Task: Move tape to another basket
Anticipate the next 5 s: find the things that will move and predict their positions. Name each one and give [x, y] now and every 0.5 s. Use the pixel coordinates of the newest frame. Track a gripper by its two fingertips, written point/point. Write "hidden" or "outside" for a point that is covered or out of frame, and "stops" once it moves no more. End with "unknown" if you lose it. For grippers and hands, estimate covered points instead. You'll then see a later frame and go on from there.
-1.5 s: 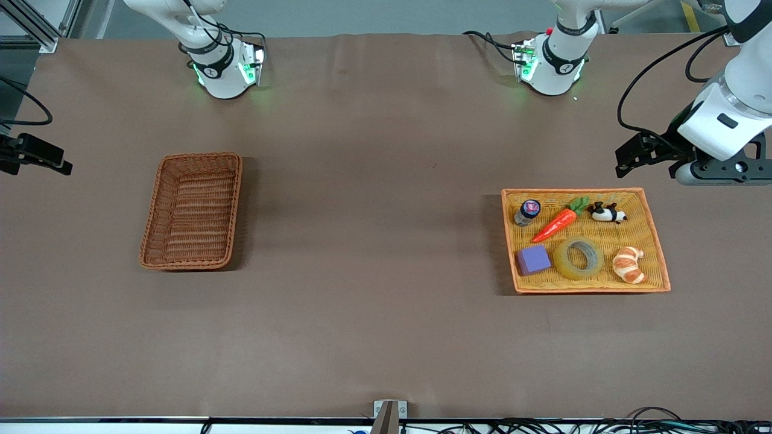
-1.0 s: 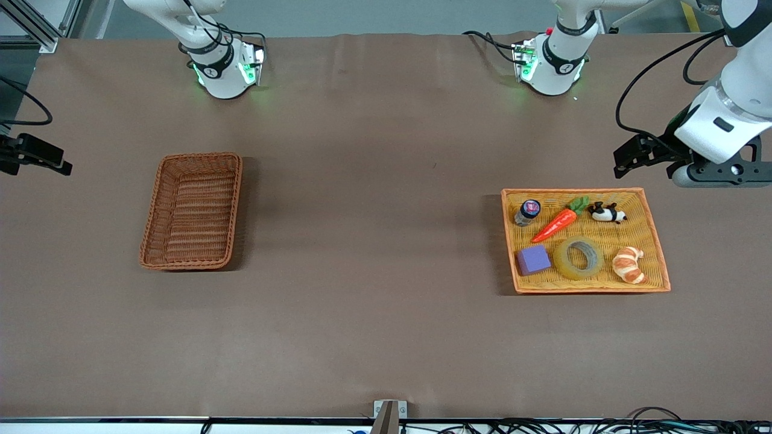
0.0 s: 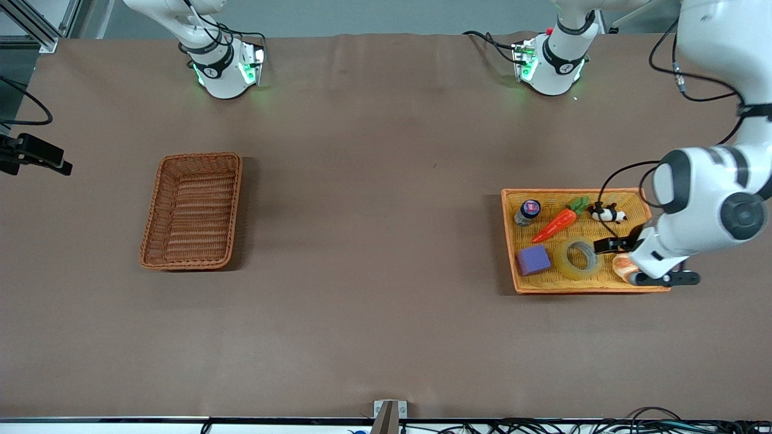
yellow tape roll: [578, 258] [579, 259] [580, 260] [581, 262] [524, 240] [438, 215] [389, 214] [368, 212] [353, 216] stops
robot's left gripper: [600, 250]/[636, 249] [577, 253]/[610, 252] [581, 257]/[603, 256] [594, 262]/[602, 262] [556, 241]/[565, 241] [448, 213]/[457, 213] [404, 215]/[412, 215] [376, 211]/[383, 212] [364, 216]/[373, 217] [378, 240]/[414, 241] [487, 241]/[532, 240]
robot's right gripper: [19, 170]/[68, 170] [19, 170]/[68, 170] [19, 170]/[68, 170] [19, 170]/[68, 170] [19, 170]/[68, 170] [19, 169]/[68, 170] [17, 169]/[65, 170] [12, 170]/[59, 171] [20, 176]/[68, 176] [66, 192]/[112, 189] [215, 216]/[255, 213]

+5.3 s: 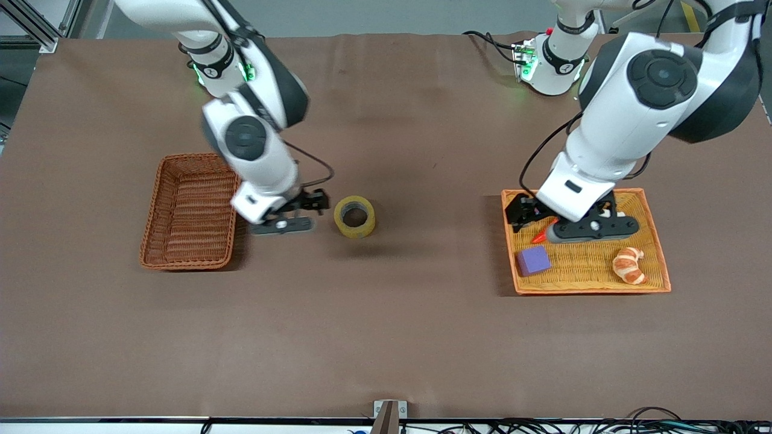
yellow tape roll: [355, 217] [355, 217] [355, 217] [353, 219] [350, 223] [286, 227] [207, 231] [201, 221] [196, 212] stops
robot's left gripper: [515, 230]/[560, 227] [573, 215]/[619, 215] [612, 200]/[658, 201] [631, 188]/[678, 190] [637, 186]/[685, 187] [634, 181]/[683, 183] [636, 186]/[685, 188] [638, 185]/[688, 187] [637, 184]/[687, 184] stops
robot's right gripper: [281, 215]/[317, 212] [317, 216]/[349, 211] [318, 223]/[350, 220] [320, 227]/[346, 225] [330, 228]/[337, 228] [297, 228]/[306, 229] [177, 233]/[186, 233] [149, 221]/[157, 220] [174, 217]/[182, 216] [169, 221]/[189, 218] [125, 229]/[162, 226]

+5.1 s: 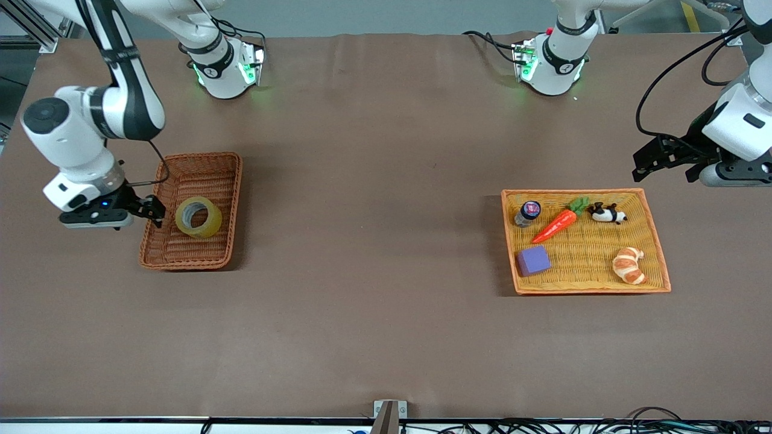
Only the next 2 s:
robot's left gripper: [636, 178]/[686, 178] [642, 169]/[692, 169] [640, 161]/[690, 160] [639, 161]/[689, 161] unknown
robot's right gripper: [119, 227]/[157, 225] [73, 205]/[117, 208] [9, 159]/[65, 164] [18, 154]/[72, 158] unknown

